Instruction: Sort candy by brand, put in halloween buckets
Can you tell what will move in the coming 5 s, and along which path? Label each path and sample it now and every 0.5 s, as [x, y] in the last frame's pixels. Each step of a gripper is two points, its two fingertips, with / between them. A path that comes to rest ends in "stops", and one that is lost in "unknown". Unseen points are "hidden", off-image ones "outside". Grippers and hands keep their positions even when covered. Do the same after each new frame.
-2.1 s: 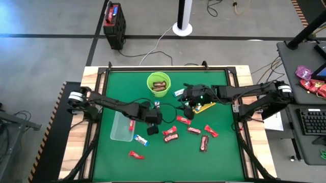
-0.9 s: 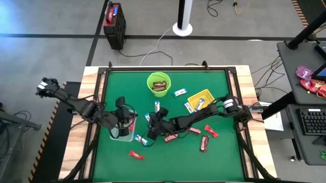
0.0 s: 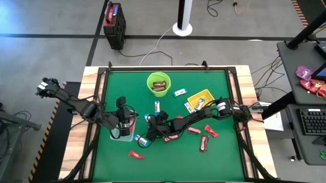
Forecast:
blue and white candy bar: [150, 120] [150, 121] hidden hidden hidden [195, 105] stops
red candy bar: [211, 131] [211, 131] [211, 131] [211, 131] [211, 131] [211, 131] [211, 131] [211, 131] [211, 131] [209, 131] [201, 132]
robot's left gripper: [139, 115]/[139, 115] [140, 116]/[140, 116] [140, 116]/[140, 116] [140, 116]/[140, 116] [142, 116]/[142, 116] [145, 117]/[145, 117] [146, 121]/[146, 121] [151, 121]/[152, 122] [151, 119]/[152, 123] stops
robot's right gripper: [148, 126]/[152, 120] [149, 123]/[150, 123] [164, 114]/[164, 114] [197, 101]/[198, 100] [196, 102]/[197, 102] [198, 103]/[201, 101] [203, 129]/[206, 125] [216, 132]/[220, 128] [211, 134]/[215, 131] [213, 134]/[215, 131] [203, 133]/[204, 132]

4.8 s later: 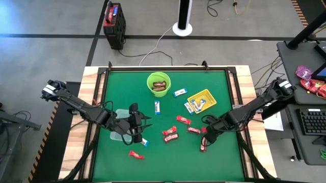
red candy bar: [208, 131] [191, 132] [175, 134] [162, 134] [162, 133] [153, 133] hidden hidden hidden [124, 123] [124, 123]
robot's left gripper: [151, 118]/[152, 124] [155, 122]/[155, 127] [159, 128]/[159, 135] [160, 133]/[159, 140] [159, 135]/[159, 135] [152, 134]/[152, 134] [125, 123]/[125, 123] [124, 122]/[125, 125] [140, 130]/[140, 134] [146, 134]/[146, 138] [148, 131]/[148, 136]
robot's right gripper: [211, 134]/[211, 133] [185, 131]/[185, 130] [167, 135]/[167, 134] [164, 135]/[164, 134] [164, 135]/[164, 133] [163, 135]/[162, 130] [162, 133]/[161, 126] [162, 131]/[161, 125] [171, 131]/[173, 126] [195, 136]/[196, 129] [195, 134]/[196, 128]

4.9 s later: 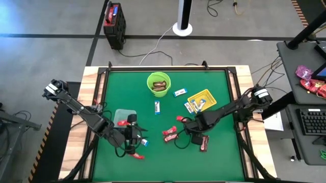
brown chocolate bar: hidden hidden hidden [157, 77] [159, 82] [159, 84] stops
robot's left gripper: [148, 131]/[148, 136] [148, 129]/[148, 134] [144, 123]/[145, 128] [142, 116]/[143, 121] [141, 115]/[142, 120] [139, 114]/[140, 119] [136, 112]/[137, 117] stops
robot's right gripper: [195, 134]/[197, 128] [195, 133]/[195, 131] [178, 127]/[178, 125] [158, 82]/[158, 80] [157, 82]/[159, 79] [157, 89]/[160, 85] [160, 110]/[164, 107] [157, 111]/[161, 108] stops

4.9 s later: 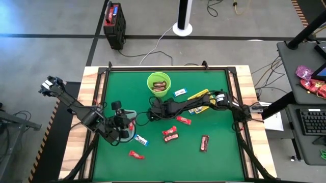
robot's left gripper: [134, 112]/[135, 117] [134, 112]/[135, 117] [134, 112]/[135, 117] [134, 112]/[135, 117] [134, 112]/[135, 117] [138, 127]/[137, 131] [150, 123]/[150, 123] [156, 116]/[156, 116] [158, 114]/[158, 114] stops
robot's right gripper: [155, 109]/[160, 105] [158, 114]/[160, 112] [160, 116]/[161, 114] [161, 117]/[161, 116] [160, 116]/[160, 116] [161, 120]/[161, 120] [166, 119]/[166, 119] [161, 123]/[161, 123] [169, 117]/[169, 117] [161, 121]/[161, 121] [167, 118]/[167, 118]

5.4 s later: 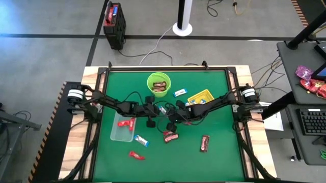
blue and white candy bar: [164, 111] [164, 111] [164, 112] [164, 112] [163, 113] [162, 113] hidden hidden hidden [205, 106] [205, 106]
robot's left gripper: [160, 110]/[160, 110] [159, 108]/[159, 108] [159, 109]/[159, 109] [159, 110]/[159, 110] [158, 110]/[158, 110] [159, 113]/[159, 113] [157, 113]/[157, 113] [155, 120]/[155, 120] [150, 129]/[150, 129] [139, 142]/[139, 142] [140, 146]/[140, 146]
robot's right gripper: [168, 115]/[168, 115] [165, 116]/[167, 111] [165, 118]/[168, 112] [166, 117]/[167, 114] [166, 116]/[166, 115] [166, 118]/[166, 118] [183, 107]/[183, 107] [199, 108]/[200, 108] [197, 108]/[201, 106] [182, 130]/[183, 126] [171, 132]/[172, 126]

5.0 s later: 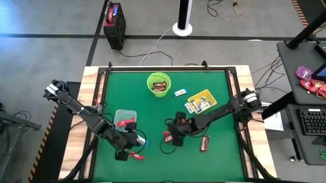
red candy bar: [170, 131] [170, 130] [170, 130] [160, 130] [152, 130] [150, 130] [134, 124] [128, 122] stops
robot's left gripper: [140, 146]/[140, 146] [141, 143]/[141, 143] [142, 141]/[142, 141] [144, 131]/[144, 136] [148, 128]/[148, 135] [148, 130]/[148, 131] [127, 127]/[127, 127] [118, 124]/[119, 127] [130, 126]/[131, 132] [134, 127]/[135, 133] [134, 127]/[135, 133]
robot's right gripper: [171, 132]/[172, 126] [171, 133]/[171, 127] [171, 132]/[171, 131] [156, 133]/[156, 132] [152, 130]/[152, 130] [152, 131]/[152, 128] [154, 131]/[154, 123] [156, 132]/[156, 123] [170, 141]/[169, 132] [173, 141]/[172, 132] [173, 139]/[173, 136]

